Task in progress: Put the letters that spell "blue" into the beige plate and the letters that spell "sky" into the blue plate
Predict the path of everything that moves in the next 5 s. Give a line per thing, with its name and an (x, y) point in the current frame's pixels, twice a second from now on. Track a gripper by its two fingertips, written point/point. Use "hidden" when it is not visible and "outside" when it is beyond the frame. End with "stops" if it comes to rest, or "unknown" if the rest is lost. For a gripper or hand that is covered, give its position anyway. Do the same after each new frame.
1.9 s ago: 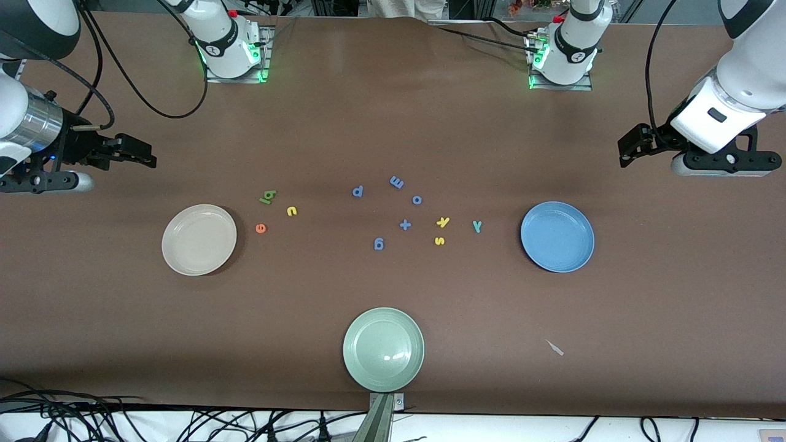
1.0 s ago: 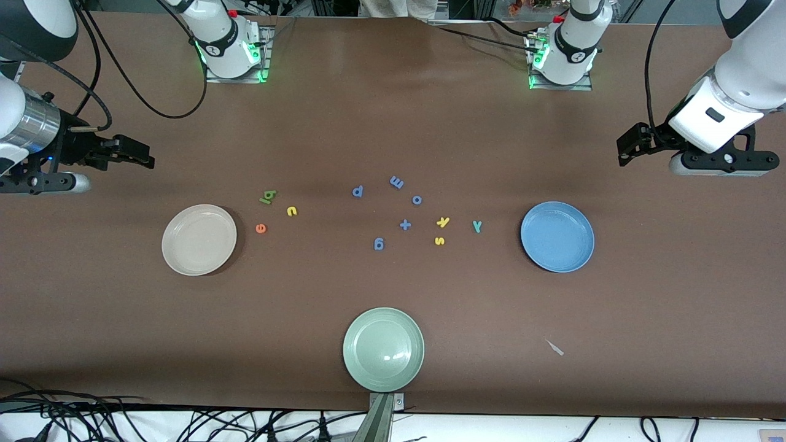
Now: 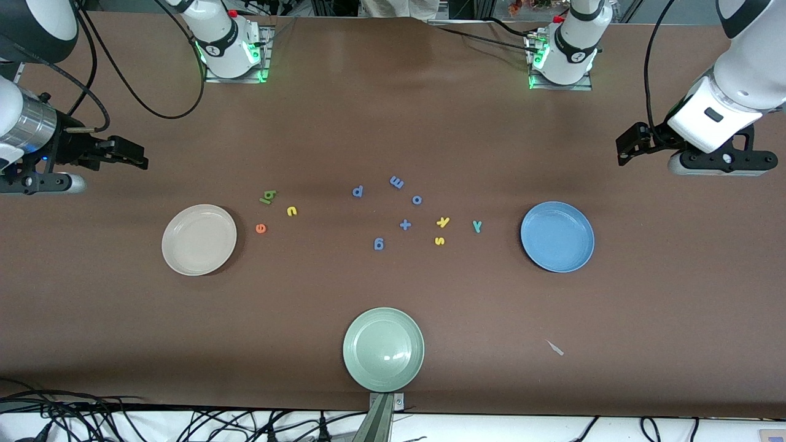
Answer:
robot's left gripper: (621, 160)/(670, 161) (622, 160)/(671, 161) (622, 160)/(671, 160) (623, 160)/(671, 160) (622, 159)/(671, 160) (622, 159)/(671, 160) (622, 159)/(671, 160) (622, 159)/(671, 160) (610, 153)/(659, 155) (551, 162)/(592, 167) (488, 199)/(523, 201)
robot's right gripper: (101, 167)/(144, 165) (97, 167)/(141, 166) (105, 169)/(149, 168) (157, 188)/(196, 189) (222, 213)/(257, 215) (244, 230)/(278, 230) (244, 237)/(277, 237) (247, 235)/(278, 235) (246, 232)/(276, 232) (246, 229)/(271, 229) (253, 229)/(264, 228)

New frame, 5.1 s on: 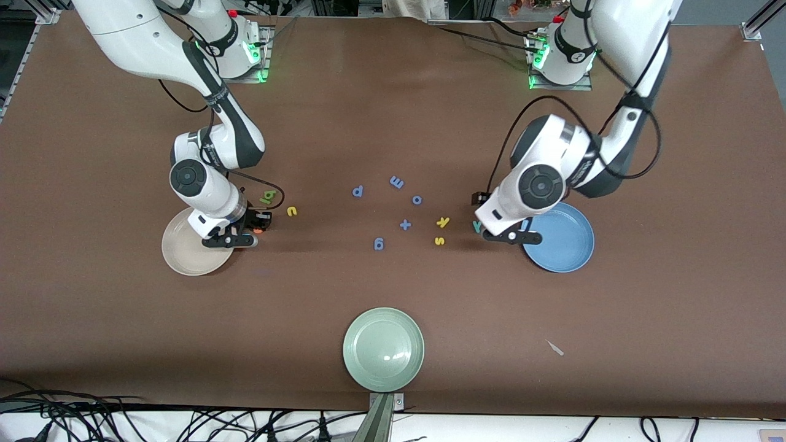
orange letter e: (260, 228) (244, 226) hidden hidden hidden (206, 220) stops
yellow letter k: (442, 222) hidden hidden hidden hidden hidden (547, 241) stops
robot's left gripper: (482, 202)/(517, 205) (439, 206)/(470, 213) (437, 216)/(461, 222) (444, 221)/(452, 224) (473, 219)/(481, 222) (541, 226)/(552, 232) (489, 210)/(521, 223) (450, 217)/(480, 222) (458, 223)/(486, 227) (475, 224)/(484, 225) (494, 220)/(497, 221)
robot's right gripper: (254, 229)/(263, 228) (241, 226)/(250, 225) (212, 225)/(226, 223) (218, 224)/(239, 222) (261, 220)/(282, 220) (275, 212)/(294, 213) (279, 209)/(299, 209) (288, 205)/(307, 206) (283, 208)/(300, 208) (284, 211)/(295, 211) (263, 216)/(271, 216)

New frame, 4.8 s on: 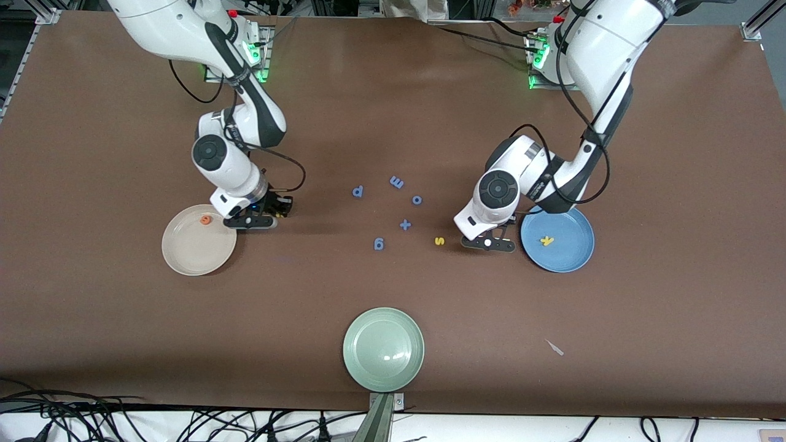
yellow letter u: (280, 214) hidden (221, 222) stops
robot's left gripper: (487, 220)/(490, 221) (521, 222)/(525, 222) (538, 224)/(557, 231) (468, 217)/(502, 223) (443, 246)/(476, 249) (427, 242)/(454, 244) (433, 242)/(452, 244) (434, 241)/(449, 243) (437, 240)/(447, 241) (498, 237)/(508, 239) (546, 235)/(565, 241)
robot's right gripper: (277, 214)/(285, 214) (214, 219)/(222, 218) (193, 219)/(208, 216) (208, 216)/(231, 213) (243, 205)/(266, 205) (248, 203)/(271, 204) (250, 205)/(273, 206) (252, 204)/(275, 205) (257, 204)/(273, 205) (260, 205)/(272, 205) (239, 206)/(251, 205)

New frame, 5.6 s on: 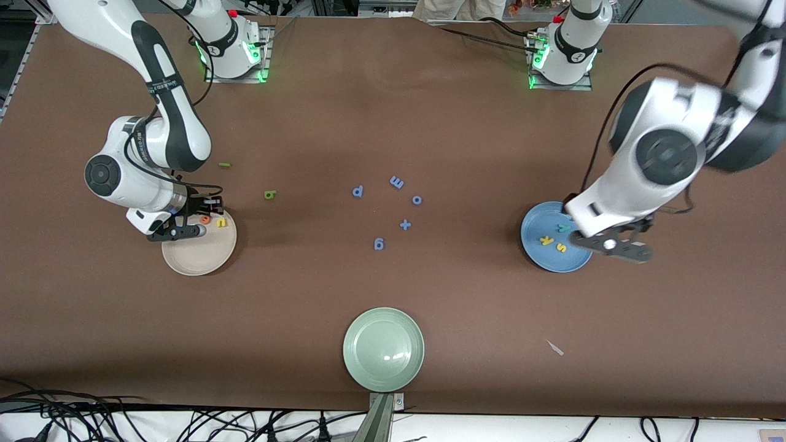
robot's left gripper: (575, 216)/(619, 226) (621, 208)/(674, 215) (623, 168)/(675, 170) (627, 159)/(678, 159) (626, 159)/(676, 159) (626, 159)/(676, 159) (624, 159)/(675, 159) (618, 158)/(669, 159) (611, 156)/(662, 158) stops
robot's right gripper: (209, 213)/(221, 212) (206, 205)/(230, 202) (211, 186)/(235, 184) (217, 174)/(240, 171) (218, 171)/(241, 169) (218, 167)/(241, 165) (220, 167)/(238, 165) (224, 166)/(234, 165) (217, 178)/(228, 177) (186, 201)/(198, 200) (174, 224)/(194, 223)

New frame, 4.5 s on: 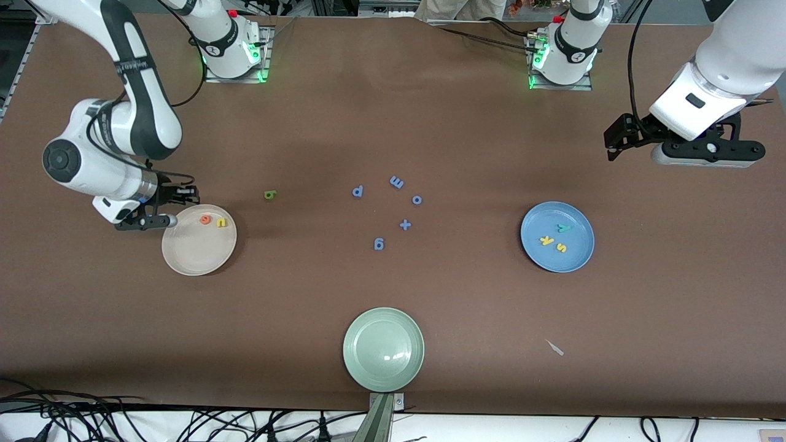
green letter b: (270, 194) (270, 194) (270, 194) (270, 194) hidden hidden (270, 194) (269, 194) (268, 194) (272, 226) (273, 228)
robot's left gripper: (611, 156)/(662, 158) (612, 155)/(662, 158) (612, 155)/(662, 157) (612, 155)/(662, 157) (612, 155)/(662, 157) (611, 154)/(662, 156) (613, 154)/(664, 156) (611, 150)/(660, 150) (623, 152)/(671, 152) (628, 153)/(677, 153) (636, 154)/(685, 153)
robot's right gripper: (185, 202)/(197, 201) (174, 224)/(195, 223) (195, 215)/(219, 217) (241, 201)/(265, 207) (256, 189)/(278, 194) (258, 184)/(277, 189) (257, 187)/(277, 192) (259, 190)/(277, 194) (262, 192)/(272, 194) (262, 197)/(269, 199) (256, 206)/(274, 211)

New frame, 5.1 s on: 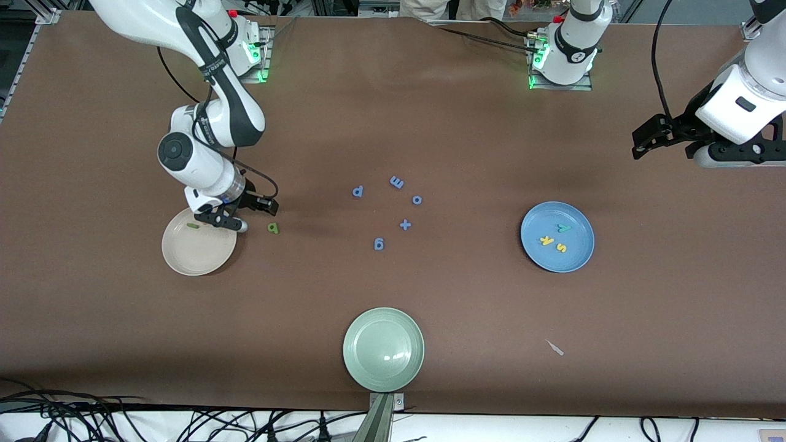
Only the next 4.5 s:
robot's right gripper: (256, 209)/(274, 214) (261, 227)/(279, 232) (262, 230)/(280, 236) (264, 230)/(281, 235) (268, 229)/(279, 233) (268, 228)/(279, 231) (249, 225)/(260, 227) (204, 230)/(217, 230) (186, 232)/(211, 233) (176, 235)/(210, 236)

